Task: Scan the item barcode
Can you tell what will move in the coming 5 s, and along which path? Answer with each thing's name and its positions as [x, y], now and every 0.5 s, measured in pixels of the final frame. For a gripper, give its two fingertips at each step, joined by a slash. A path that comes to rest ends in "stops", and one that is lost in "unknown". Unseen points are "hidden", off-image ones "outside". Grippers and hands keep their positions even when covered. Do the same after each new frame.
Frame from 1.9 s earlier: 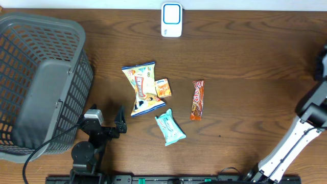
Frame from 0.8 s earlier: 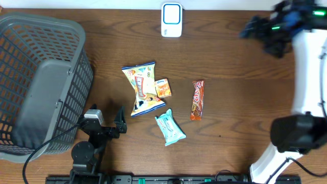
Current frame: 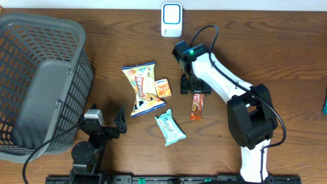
red candy bar: [197, 100] [200, 101] [187, 96] [173, 90] [170, 101] [170, 108] [172, 106] [174, 108] stops
robot's right gripper: [189, 93]/[205, 94] [200, 98]/[200, 98] [180, 93]/[180, 93] [170, 89]/[170, 89] [168, 101]/[168, 101] [167, 110]/[167, 110] [168, 106]/[171, 100] [169, 94]/[181, 78] [179, 80]/[179, 80] [167, 105]/[167, 105] [174, 104]/[174, 104]

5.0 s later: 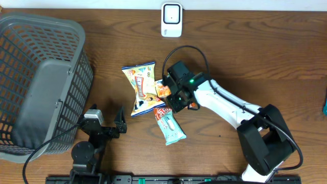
red candy bar: [175, 107] [176, 107] [176, 107] [176, 107] [176, 108] [182, 107] [203, 99] [215, 97] [220, 97] [221, 96] [222, 96]
teal wipes packet: [170, 128] [170, 128] [170, 128] [170, 128] [171, 130] [173, 136] [175, 143] stops
robot's right gripper: [174, 104]/[174, 104] [182, 98]/[182, 98] [206, 95]/[206, 95] [182, 100]/[182, 100] [166, 106]/[166, 106] [169, 112]/[169, 112] [207, 91]/[207, 91] [204, 89]/[204, 89] [209, 92]/[209, 92] [210, 88]/[210, 88] [218, 94]/[218, 94]

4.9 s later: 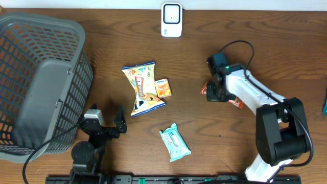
red candy bar: [222, 96] [223, 96] [224, 96] [225, 95] [225, 95] [226, 95] [216, 93] [196, 91] [193, 93] stops
robot's right gripper: [218, 98]/[218, 98] [219, 91]/[219, 91] [222, 91]/[225, 91] [217, 97]/[236, 87] [225, 99]/[236, 89] [230, 99]/[236, 92] [215, 97]/[215, 97] [195, 82]/[200, 80] [181, 96]/[195, 85] [194, 99]/[201, 92] [195, 87]/[195, 87]

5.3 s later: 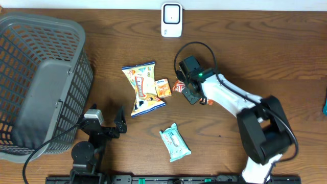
red candy bar: [193, 93] [196, 93] [196, 93] [197, 93] [198, 93] [199, 93] [199, 92] [199, 95] [190, 104] [175, 108] [167, 98]
robot's right gripper: [195, 93]/[195, 93] [195, 91]/[195, 91] [187, 90]/[187, 90] [194, 88]/[194, 88] [203, 97]/[204, 97] [191, 96]/[205, 86] [197, 98]/[204, 91] [199, 96]/[204, 92] [188, 119]/[188, 119] [172, 110]/[172, 110] [167, 98]/[167, 98]

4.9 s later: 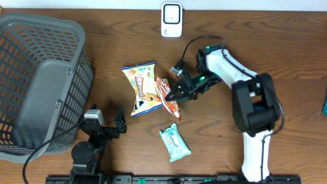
red candy bar: [168, 98] [165, 99] [168, 71] [175, 43] [181, 25] [218, 37] [299, 57] [302, 64] [306, 72] [307, 75] [307, 75]
robot's right gripper: [166, 100]/[166, 100] [163, 102]/[163, 102] [167, 72]/[167, 72] [172, 44]/[172, 44] [177, 24]/[177, 24] [221, 37]/[221, 37] [306, 60]/[306, 60] [303, 70]/[323, 85] [302, 30]/[321, 47] [255, 18]/[282, 28] [208, 37]/[238, 37]

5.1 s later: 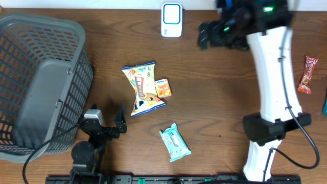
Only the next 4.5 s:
yellow snack bag: [143, 88] [143, 88] [143, 88] [143, 88] [143, 88] [146, 88] [175, 77] [187, 71] stops
robot's right gripper: [198, 46]/[227, 44] [175, 86]/[200, 80] [172, 101]/[195, 94] [148, 93]/[168, 85] [129, 94]/[147, 79] [146, 91]/[146, 91] [173, 76]/[173, 76] [185, 69]/[185, 69] [186, 71]/[186, 71] [183, 74]/[183, 74]

